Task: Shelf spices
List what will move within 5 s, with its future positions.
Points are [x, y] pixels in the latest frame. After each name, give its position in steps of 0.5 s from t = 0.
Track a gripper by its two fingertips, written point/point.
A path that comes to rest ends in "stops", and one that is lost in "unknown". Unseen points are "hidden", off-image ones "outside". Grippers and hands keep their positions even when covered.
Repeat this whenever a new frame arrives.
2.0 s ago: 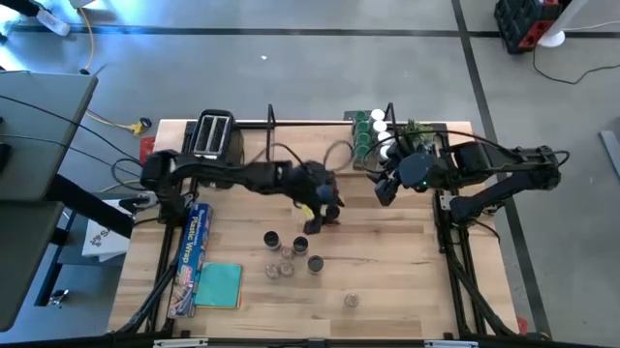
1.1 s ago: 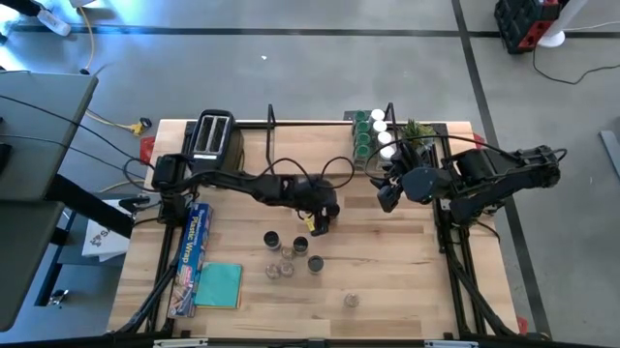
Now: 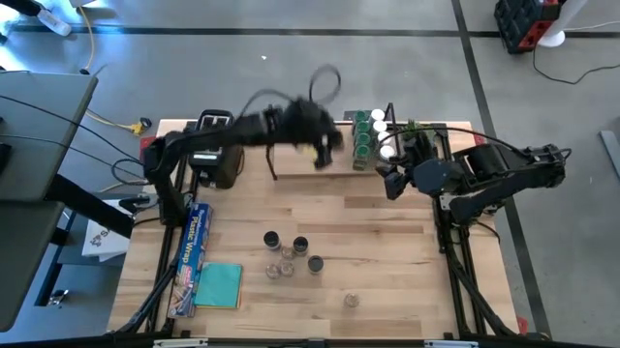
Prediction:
brown spice jar with black lid: [334, 143] [335, 136] [336, 130] [337, 130] [337, 130] [341, 127] [347, 125] stops
robot's left gripper: [336, 129]/[340, 141] [331, 112]/[335, 122] [338, 119]/[341, 129] [344, 114]/[349, 126] [327, 113]/[331, 124] [335, 121]/[336, 125] [334, 121]/[335, 124] [315, 134]/[315, 134] [277, 200]/[280, 205] [267, 217]/[274, 238] [274, 228]/[276, 249]
robot's right gripper: [377, 168]/[390, 159] [379, 152]/[393, 147] [380, 152]/[393, 147] [381, 153]/[396, 147] [382, 152]/[396, 147] [383, 151]/[397, 146] [383, 153]/[397, 147] [385, 155]/[397, 142] [388, 168]/[390, 150] [389, 168]/[392, 151] [391, 165]/[398, 150]

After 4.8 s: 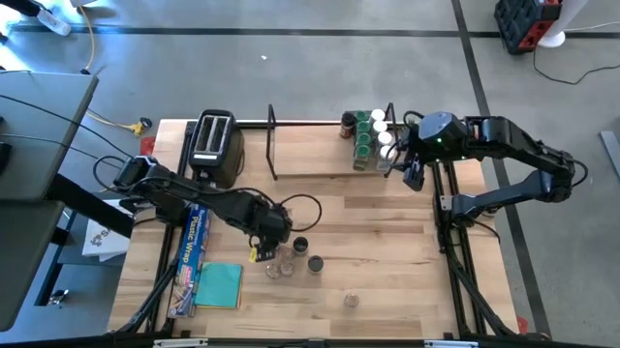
purple spice jar with black lid: hidden [284, 217] [287, 216] [291, 215] [290, 214] [311, 202] [315, 191] [316, 191] [328, 181] [329, 169] [326, 162]
robot's left gripper: [269, 223]/[273, 244] [273, 224]/[276, 244] [272, 221]/[287, 233] [279, 222]/[294, 231] [277, 223]/[285, 230] [302, 215]/[311, 215] [306, 204]/[315, 202] [307, 203]/[316, 202] [290, 194]/[303, 196] [307, 142]/[317, 158] [316, 141]/[323, 164]
robot's right gripper: [391, 166]/[397, 150] [391, 163]/[398, 149] [391, 164]/[398, 149] [392, 164]/[399, 149] [388, 164]/[393, 148] [346, 198]/[337, 181] [326, 199]/[317, 183] [318, 204]/[309, 188] [328, 197]/[325, 189] [332, 176]/[329, 168] [326, 168]/[323, 160]

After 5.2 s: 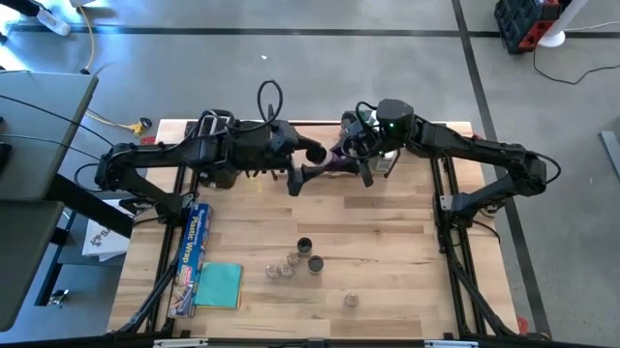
purple spice jar with black lid: [325, 160] [325, 160] [330, 157] [338, 151] [344, 136] [346, 135] [346, 135] [346, 135] [346, 135] [346, 135] hidden
robot's left gripper: [321, 144]/[328, 166] [324, 147]/[329, 161] [322, 146]/[327, 157] [339, 137]/[344, 148] [340, 127]/[346, 137] [343, 129]/[349, 140] [345, 123]/[353, 137] [348, 132]/[352, 141] [346, 133]/[347, 135] [346, 121]/[347, 123] [353, 142]/[353, 142]
robot's right gripper: [325, 167]/[323, 158] [325, 167]/[323, 159] [329, 167]/[325, 153] [374, 139]/[379, 120] [401, 128]/[409, 113] [406, 129]/[415, 115] stops

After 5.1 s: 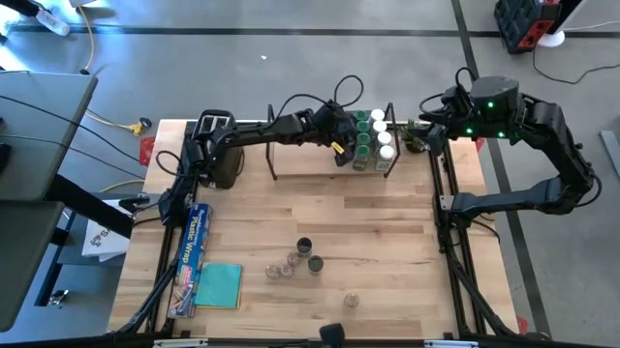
robot's left gripper: [352, 138]/[352, 138] [348, 132]/[348, 132] [337, 148]/[337, 148] [298, 190]/[298, 190] [299, 231]/[302, 240] [300, 229]/[310, 248] [301, 231]/[310, 250] [303, 235]/[307, 255] [305, 238]/[308, 253] [309, 220]/[313, 233] [325, 145]/[333, 154]
robot's right gripper: [409, 130]/[419, 118] [409, 130]/[419, 118] [409, 130]/[419, 117] [391, 131]/[400, 114] [383, 145]/[385, 126] [385, 151]/[386, 131] [391, 157]/[392, 138] [392, 158]/[393, 139] [396, 157]/[397, 138] [415, 146]/[420, 125] [435, 139]/[442, 119]

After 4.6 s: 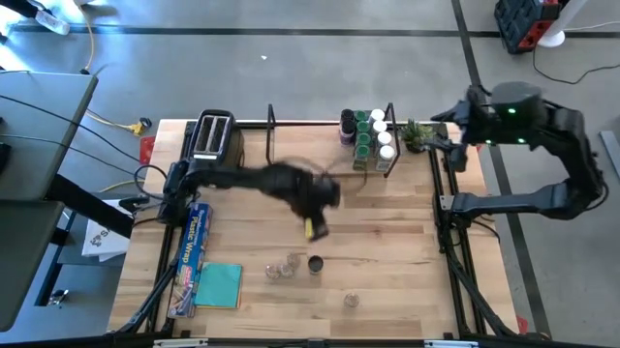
robot's left gripper: [315, 208]/[320, 220] [326, 138]/[334, 146] [329, 144]/[336, 153] [337, 139]/[344, 151] [339, 130]/[346, 142] [324, 148]/[328, 153] [336, 148]/[338, 151] [332, 149]/[334, 152] [334, 191]/[335, 195] [318, 254]/[318, 265] [318, 256]/[320, 278]
robot's right gripper: [423, 143]/[428, 121] [434, 139]/[442, 119] [434, 138]/[442, 120] [434, 138]/[442, 121] [435, 136]/[444, 119] [435, 133]/[445, 116] [436, 134]/[446, 117] [436, 132]/[446, 116] [433, 128]/[443, 109] [419, 135]/[426, 114] [425, 139]/[432, 118]

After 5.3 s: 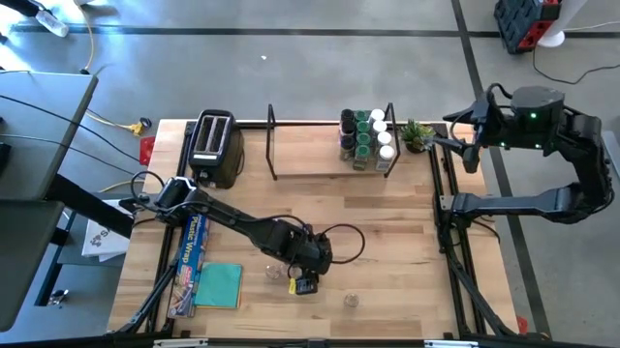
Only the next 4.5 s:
orange spice jar with black lid: hidden hidden hidden hidden hidden [344, 156] [347, 159] [348, 160] [349, 191] hidden
robot's left gripper: [316, 254]/[318, 276] [318, 248]/[319, 270] [319, 251]/[321, 272] [319, 256]/[320, 269] [336, 175]/[342, 187] [337, 142]/[345, 151] [340, 145]/[348, 155] [343, 144]/[351, 154] [343, 143]/[353, 154] [359, 191]/[354, 206]

